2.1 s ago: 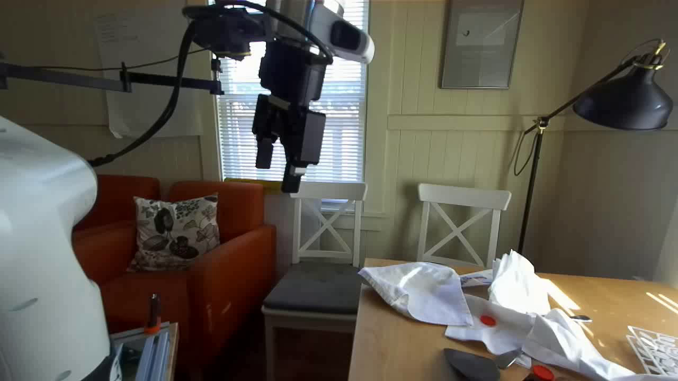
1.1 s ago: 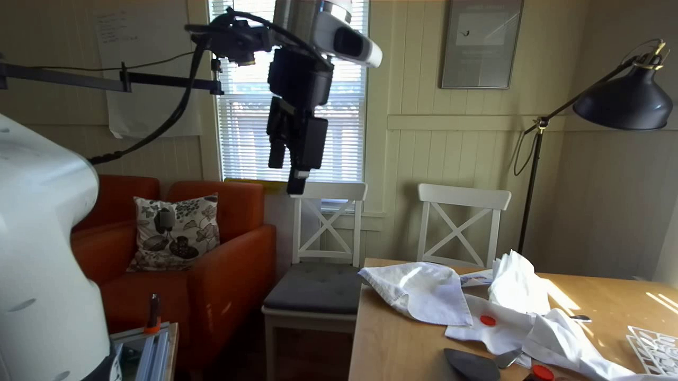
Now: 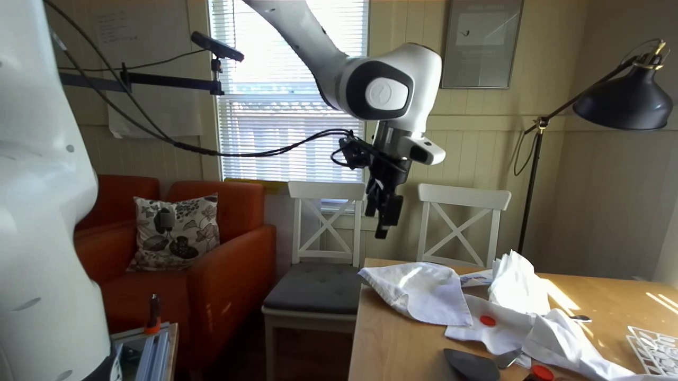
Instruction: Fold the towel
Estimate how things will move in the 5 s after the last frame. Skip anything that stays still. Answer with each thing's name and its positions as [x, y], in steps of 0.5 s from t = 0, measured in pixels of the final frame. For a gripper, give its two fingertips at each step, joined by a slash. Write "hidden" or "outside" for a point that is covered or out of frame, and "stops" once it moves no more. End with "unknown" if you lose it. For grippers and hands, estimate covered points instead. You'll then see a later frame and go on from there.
gripper: [380, 237]/[370, 217] [381, 250]/[369, 228] [395, 286]/[380, 259] [395, 293]/[383, 267] [395, 295]/[383, 269] [405, 291]/[392, 266] [400, 298]/[388, 273] [402, 302]/[390, 277] [401, 298]/[394, 284] [403, 289]/[402, 287] [424, 269]/[423, 267]

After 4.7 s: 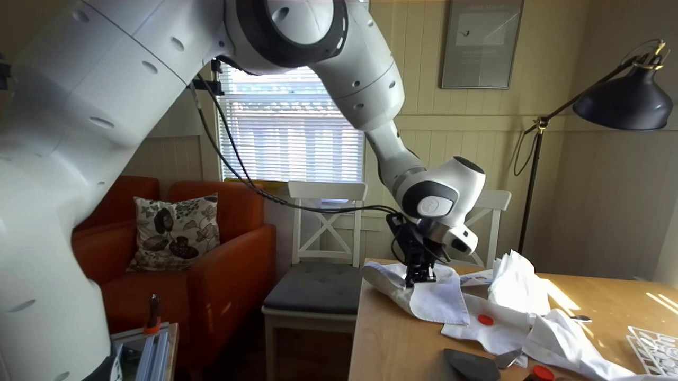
white towel: [421, 291] [427, 291] [433, 290] [439, 290] [439, 298] [440, 305] [443, 310] [448, 313] [453, 316] stops
white paper napkin: [490, 326] [491, 326] [492, 327] [493, 327] [493, 327] [494, 328] [497, 330] [502, 333] [507, 337] stops
red cap: [484, 320] [485, 320] [486, 320] [487, 320] [488, 320] [488, 320] [490, 322] [495, 325] [501, 328] stops
gripper: [408, 286]/[407, 285] [431, 247]/[431, 245] [452, 228]/[451, 227] [446, 258]/[446, 256] [448, 280]/[448, 279] [480, 288]/[480, 286] [467, 298]/[468, 297] [474, 318]/[475, 317] [492, 332]/[493, 331] [487, 308]/[488, 307] [494, 325]/[495, 324]

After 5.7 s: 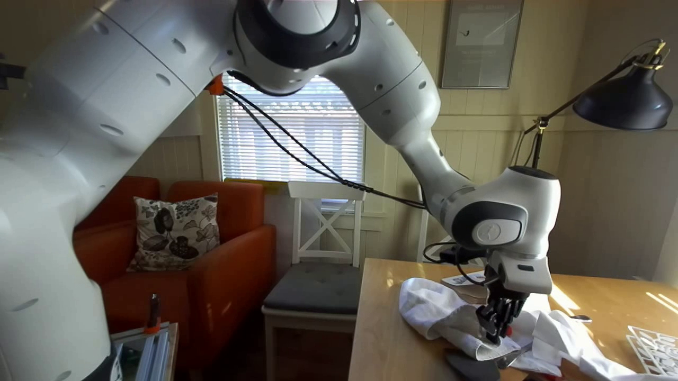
gripper: [492, 340]/[499, 335] [490, 332]/[510, 316] [449, 306]/[465, 285] [419, 322]/[422, 295] [423, 339]/[414, 306] [435, 338]/[420, 304] [433, 332]/[417, 303] [424, 325]/[417, 313] [432, 305]/[431, 303] [444, 251]/[443, 249] [400, 269]/[400, 267]

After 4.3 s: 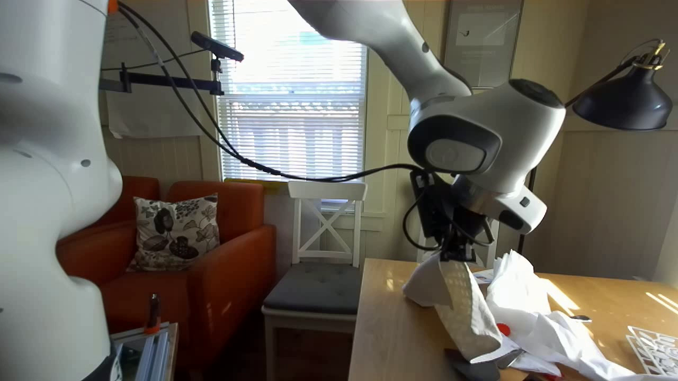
white towel: [458, 304] [453, 311] [449, 319] [449, 318] stops
gripper: [442, 261]/[442, 260] [413, 260]/[413, 258] [411, 285]/[411, 283] [437, 279]/[437, 277] [442, 283]/[442, 277] [461, 297]/[458, 280] [463, 309]/[462, 285] [462, 334]/[460, 305] [495, 363]/[477, 321] [504, 363]/[472, 322] [505, 364]/[467, 325]

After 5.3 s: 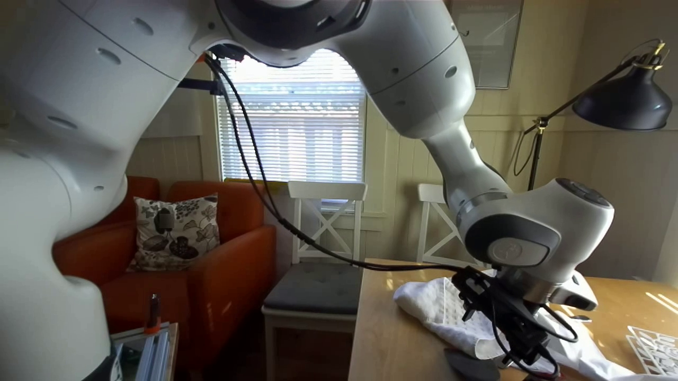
white towel: [453, 315] [453, 315] [453, 315] [454, 316] [466, 319] [482, 310] [492, 264] [493, 236] [495, 265] [461, 270] [423, 239]
gripper: [504, 361]/[467, 322] [497, 359]/[463, 321] [494, 354]/[465, 321] [485, 346]/[473, 333] [495, 344]/[493, 342] [535, 308]/[531, 306] [508, 215]/[505, 214] [495, 178]/[492, 177] [515, 210]/[511, 210] [472, 209]/[469, 208] [445, 175]/[442, 174]

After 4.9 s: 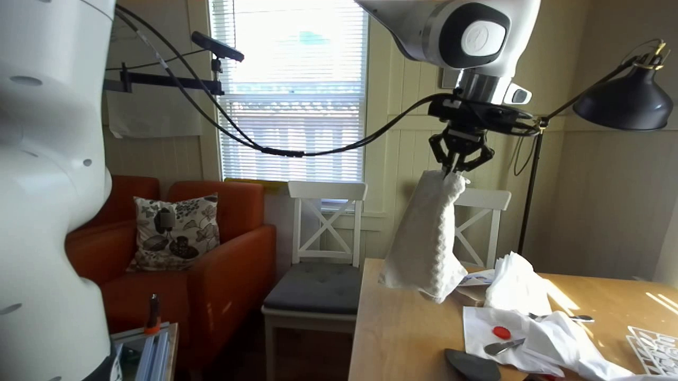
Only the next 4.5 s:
white towel: [427, 241] [413, 233] [422, 260] [446, 295] [466, 318] [451, 314] [435, 313] [432, 316] [434, 314] [436, 312]
gripper: [451, 184]/[448, 183] [433, 176]/[431, 175] [441, 215]/[439, 213] [492, 310]/[490, 307] [548, 336]/[545, 332] [478, 296]/[476, 293] [434, 283]/[432, 281] [433, 306]/[430, 303] [449, 296]/[428, 285] [468, 280]/[433, 261]

